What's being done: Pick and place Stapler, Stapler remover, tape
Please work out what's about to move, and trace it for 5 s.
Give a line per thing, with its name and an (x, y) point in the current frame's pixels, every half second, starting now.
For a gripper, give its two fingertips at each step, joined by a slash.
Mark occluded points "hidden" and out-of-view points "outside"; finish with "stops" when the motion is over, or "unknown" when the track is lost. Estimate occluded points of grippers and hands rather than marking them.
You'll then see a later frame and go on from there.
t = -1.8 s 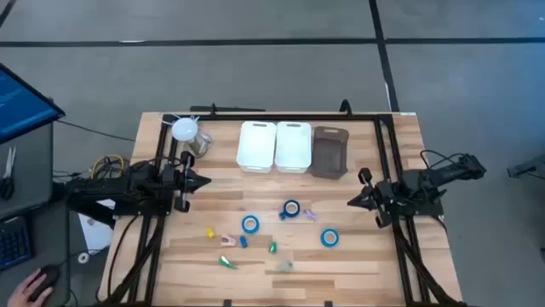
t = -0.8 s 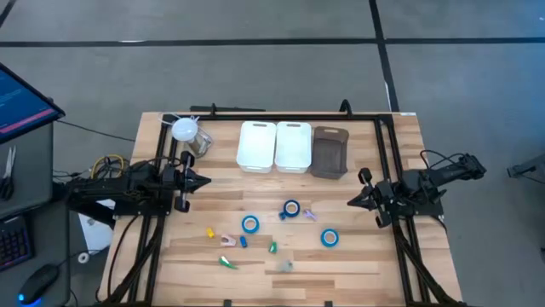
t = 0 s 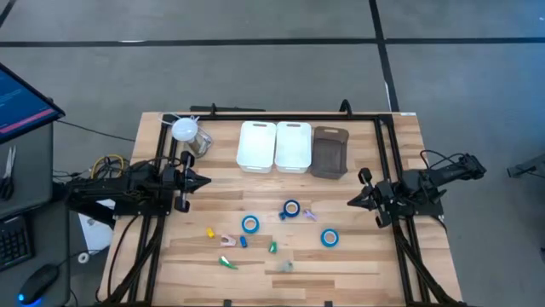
robot's left gripper: (211, 181)/(211, 181) (211, 180)/(211, 180) (211, 180)/(211, 180) (210, 180)/(210, 180) (211, 179)/(211, 179) (225, 176)/(225, 176) stops
robot's right gripper: (348, 203)/(348, 203) (348, 203)/(348, 203) (348, 203)/(348, 203) (349, 202)/(349, 202) (346, 179)/(346, 179) (334, 176)/(334, 176) (326, 195)/(326, 195) (315, 216)/(316, 212) (312, 220)/(317, 212) (312, 219)/(315, 214) (312, 215)/(312, 214)

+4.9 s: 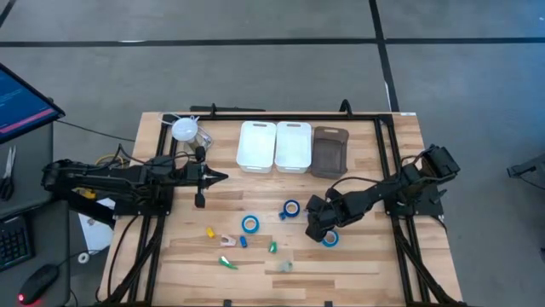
purple staple remover: (310, 215) hidden hidden hidden hidden hidden hidden hidden hidden (331, 155) (331, 155)
robot's right gripper: (312, 216)/(313, 215) (319, 187)/(319, 186) (332, 156)/(333, 156) (333, 153)/(334, 153) (331, 155)/(331, 154) (331, 155)/(332, 153) (329, 155)/(333, 151) (328, 170)/(331, 165) (331, 207)/(332, 202) (332, 232)/(333, 227) (329, 232)/(331, 227)

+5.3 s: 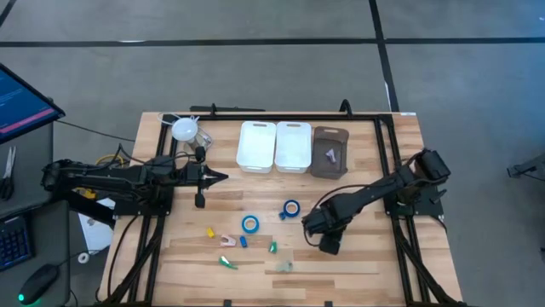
light blue tape roll: hidden hidden hidden hidden (313, 202) (294, 165) (288, 152) (293, 150) hidden hidden (295, 148)
robot's right gripper: (332, 234)/(334, 229) (330, 235)/(332, 230) (331, 236)/(332, 231) (333, 231)/(333, 229) (314, 195)/(315, 193) (295, 150)/(295, 149) (294, 147)/(295, 146) (297, 145)/(297, 144) (293, 147)/(297, 140) (290, 163)/(291, 157) (288, 203)/(287, 197)

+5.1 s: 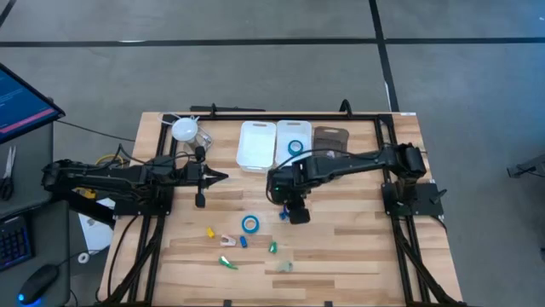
robot's right gripper: (288, 207)/(287, 201) (277, 204)/(279, 198) (284, 212)/(289, 207) (279, 217)/(288, 209) (278, 222)/(284, 216) (274, 224)/(278, 218) (275, 227)/(274, 215) (280, 227)/(274, 216) (276, 221)/(270, 209) (271, 223)/(266, 211) (267, 224)/(262, 213)

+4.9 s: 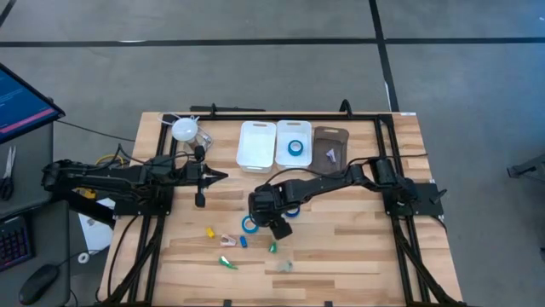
robot's right gripper: (268, 224)/(263, 212) (267, 225)/(263, 213) (269, 225)/(265, 215) (266, 223)/(264, 218) (263, 207)/(262, 204) (252, 159)/(252, 156) (258, 139)/(259, 136) (260, 147)/(261, 144) (260, 151)/(261, 148) (258, 151)/(259, 146) (261, 154)/(262, 149)

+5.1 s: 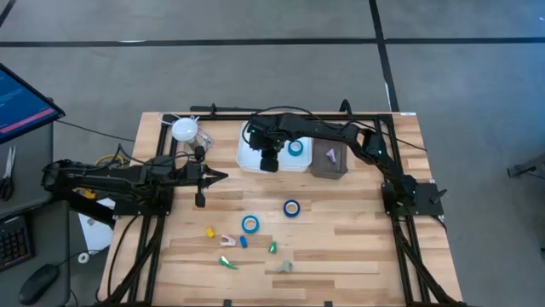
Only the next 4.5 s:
robot's left gripper: (228, 175)/(228, 175) (228, 176)/(228, 176) (229, 177)/(229, 177) (229, 193)/(229, 193) (214, 223)/(214, 223) (211, 225)/(211, 225) (210, 228)/(206, 233) stops
robot's right gripper: (265, 156)/(265, 152) (267, 161)/(267, 161) (290, 175)/(290, 175) (304, 177)/(304, 177) (305, 175)/(305, 175) stops

